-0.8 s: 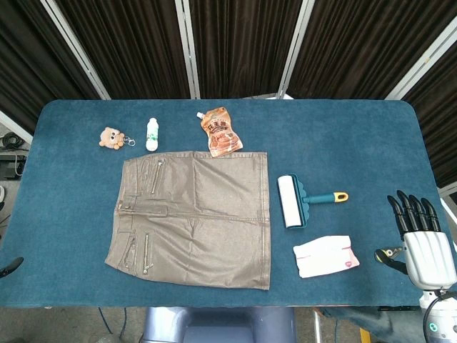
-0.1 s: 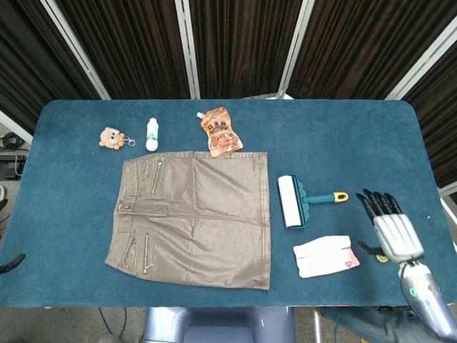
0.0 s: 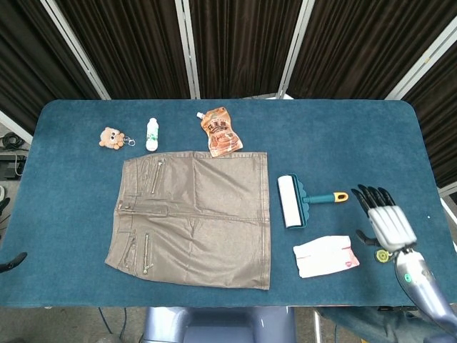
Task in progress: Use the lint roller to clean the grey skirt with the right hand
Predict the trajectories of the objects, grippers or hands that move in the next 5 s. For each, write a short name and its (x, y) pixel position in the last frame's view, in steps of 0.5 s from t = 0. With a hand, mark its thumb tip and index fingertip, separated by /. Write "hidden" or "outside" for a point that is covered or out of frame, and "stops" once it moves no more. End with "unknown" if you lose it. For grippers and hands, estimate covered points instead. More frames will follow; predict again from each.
teal lint roller: (306, 200) (306, 200) (306, 200) (305, 199) (298, 196) (270, 197) (215, 225) (215, 225) (234, 215) (241, 213) (209, 235)
left robot hand: (26, 254)/(9, 198) (28, 249)/(14, 195) (28, 248)/(14, 194) (28, 248)/(15, 193) (30, 248)/(16, 193) (31, 248)/(16, 193) (25, 247)/(9, 191) (26, 247)/(10, 192) (31, 248)/(17, 193) (34, 248)/(22, 193) (30, 248)/(16, 193)
right robot hand: (356, 231)/(351, 189) (335, 210)/(324, 177) (328, 207)/(319, 177) (324, 205)/(316, 180) (320, 201)/(310, 181) (294, 197)/(281, 179) (232, 217)/(221, 204) (230, 188)/(219, 205) (256, 179)/(239, 196) (267, 178)/(246, 195) (232, 197)/(213, 216)

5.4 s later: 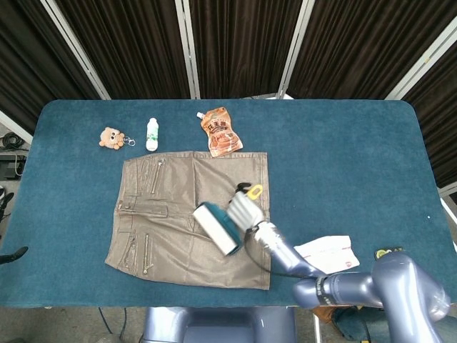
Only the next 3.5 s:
teal lint roller: (226, 222) (265, 201) (230, 224) (225, 229) (261, 209) (280, 203) (299, 198) (311, 194)
left robot hand: (28, 248)/(14, 193) (35, 249)/(24, 194) (33, 249)/(21, 194) (32, 250)/(19, 195) (32, 251)/(19, 196) stops
right robot hand: (250, 184)/(230, 202) (294, 169)/(271, 184) (258, 188)/(236, 205) (252, 193)/(231, 210) (291, 183)/(270, 189) (313, 198)/(298, 183) (335, 213)/(325, 176) (348, 222)/(341, 171)

